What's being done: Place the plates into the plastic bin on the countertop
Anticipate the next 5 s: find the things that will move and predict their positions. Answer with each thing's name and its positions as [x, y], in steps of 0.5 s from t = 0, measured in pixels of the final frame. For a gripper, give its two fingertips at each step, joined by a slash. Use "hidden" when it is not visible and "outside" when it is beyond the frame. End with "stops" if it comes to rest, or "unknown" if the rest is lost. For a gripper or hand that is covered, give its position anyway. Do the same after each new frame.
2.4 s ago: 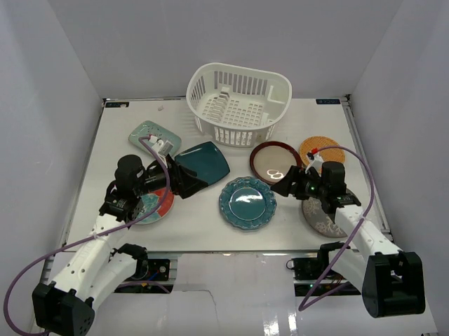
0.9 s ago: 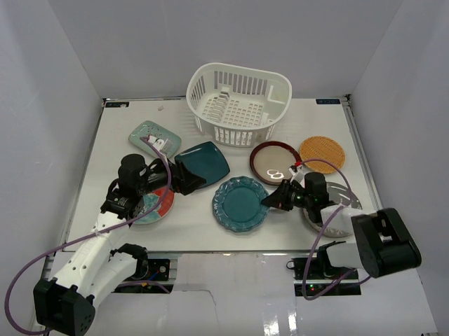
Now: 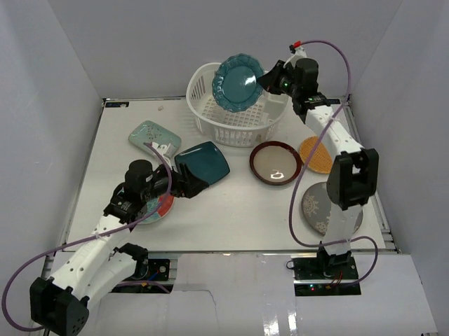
teal scalloped plate: [239, 83] [238, 96] [239, 109] [239, 114] [239, 114] [239, 114] [239, 114] [239, 114] [239, 114] hidden [239, 114]
grey reindeer plate: [332, 209] [332, 209] [332, 209] [332, 209] [332, 209] [327, 215] [291, 189] [259, 168] [241, 162] [234, 117] [233, 100]
robot's left gripper: [193, 180]/[208, 184] [204, 190]/[218, 191] [232, 205]/[246, 207] [272, 207]/[286, 209] [302, 203]/[312, 204] [306, 204]/[306, 204] [269, 193]/[269, 193] [227, 156]/[227, 156] [211, 157]/[220, 156] [174, 146]/[195, 150] [173, 159]/[195, 163]
robot's right gripper: [258, 80]/[258, 80] [245, 100]/[256, 105] [247, 87]/[265, 88] [277, 119]/[284, 118] [282, 148]/[290, 145] [282, 151]/[291, 148] [277, 156]/[294, 148] [273, 162]/[293, 159] [265, 163]/[266, 163] [256, 109]/[256, 109] [252, 93]/[252, 93]

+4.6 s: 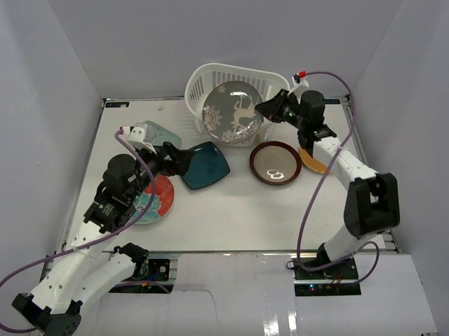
grey reindeer plate: [234, 112] [233, 99] [238, 112] [239, 113] [239, 113] [239, 113] [239, 113] [239, 113] hidden hidden hidden
beige plate with dark red rim: [276, 163] [276, 163] [276, 163] [276, 163] [276, 163] [277, 164] [273, 155] [250, 123] [237, 107] [239, 112] [239, 112]
robot's left gripper: [172, 147]/[194, 150] [174, 159]/[196, 163] [175, 160]/[196, 164] [172, 159]/[194, 162] [171, 158]/[193, 162] [171, 158]/[193, 162] [167, 156]/[190, 160] stops
robot's right gripper: [256, 106]/[256, 106] [253, 93]/[253, 93] [247, 100]/[263, 103] [263, 111]/[276, 112] [286, 176]/[300, 183] [295, 175]/[295, 175] [304, 152]/[304, 152] [268, 87]/[268, 87] [253, 101]/[258, 102] [248, 98]/[264, 98] [239, 173]/[248, 175]

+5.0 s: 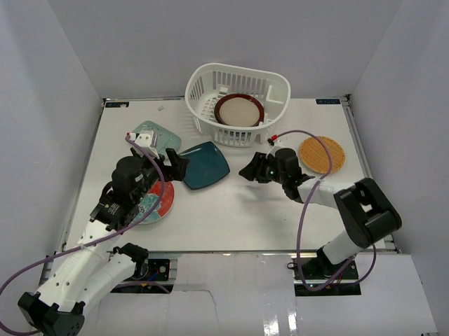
dark teal square plate: [202, 165] [202, 165] [211, 175] [219, 122] [233, 100] [237, 99] [240, 107] [241, 111] stops
red plate with teal flower: [146, 197] [146, 197] [146, 197] [146, 197] [146, 197] [146, 197] [146, 197] [146, 197] [145, 198] [181, 183] [225, 112]
robot's left gripper: [164, 156]/[187, 158] [163, 155]/[186, 157] [163, 155]/[186, 157] [158, 153]/[181, 155] [163, 154]/[185, 158] [163, 154]/[186, 157] [160, 154]/[183, 156] [145, 152]/[170, 152] [142, 152]/[167, 151] stops
robot's right gripper: [239, 171]/[248, 172] [221, 165]/[227, 169] [228, 171]/[228, 171] [244, 124]/[244, 124] [254, 85]/[254, 86] [251, 93]/[259, 97] [257, 95]/[270, 97] [194, 152]/[204, 147] [164, 191]/[171, 190] [192, 194]/[192, 194] [255, 90]/[256, 90]

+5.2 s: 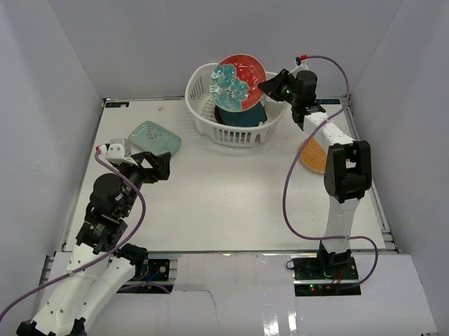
red plate with teal flower: [238, 83] [238, 104] [239, 108] stops
pale green rectangular plate: [155, 140] [155, 140] [155, 140] [155, 140] [156, 139] [161, 145] [177, 163] [202, 157] [218, 125] [237, 104] [242, 104]
robot's left gripper: [145, 152]/[169, 152] [155, 153]/[178, 155] [167, 158]/[188, 154] [161, 156]/[178, 146] [146, 156]/[153, 148] [149, 148]/[149, 148] [161, 168]/[161, 168] [182, 175]/[182, 175] [187, 174]/[203, 174] [182, 169]/[201, 175] [180, 170]/[200, 176]
robot's right gripper: [259, 85]/[259, 85] [254, 96]/[263, 101] [252, 97]/[268, 101] [257, 125]/[259, 125] [235, 168]/[242, 165] [228, 176]/[244, 169] [215, 167]/[229, 161] [207, 172]/[218, 169] [224, 137]/[225, 137] [258, 88]/[258, 88] [246, 95]/[261, 102]

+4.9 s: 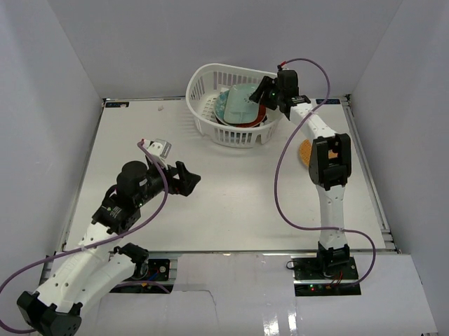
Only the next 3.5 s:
orange woven plate: [322, 155] [322, 155] [322, 155] [317, 151] [287, 77] [240, 95] [243, 106] [243, 106]
robot's left gripper: [180, 170]/[200, 176] [177, 169]/[197, 176] [178, 171]/[199, 179] [177, 170]/[197, 178] [168, 166]/[190, 172] [163, 165]/[186, 168] [160, 164]/[183, 166] [156, 156]/[178, 158]
robot's right gripper: [249, 98]/[259, 102] [280, 104]/[297, 111] [335, 170]/[343, 185] [330, 162]/[330, 162] [312, 87]/[312, 87] [255, 91]/[256, 92] [259, 83]/[276, 90] [261, 152]/[279, 149]

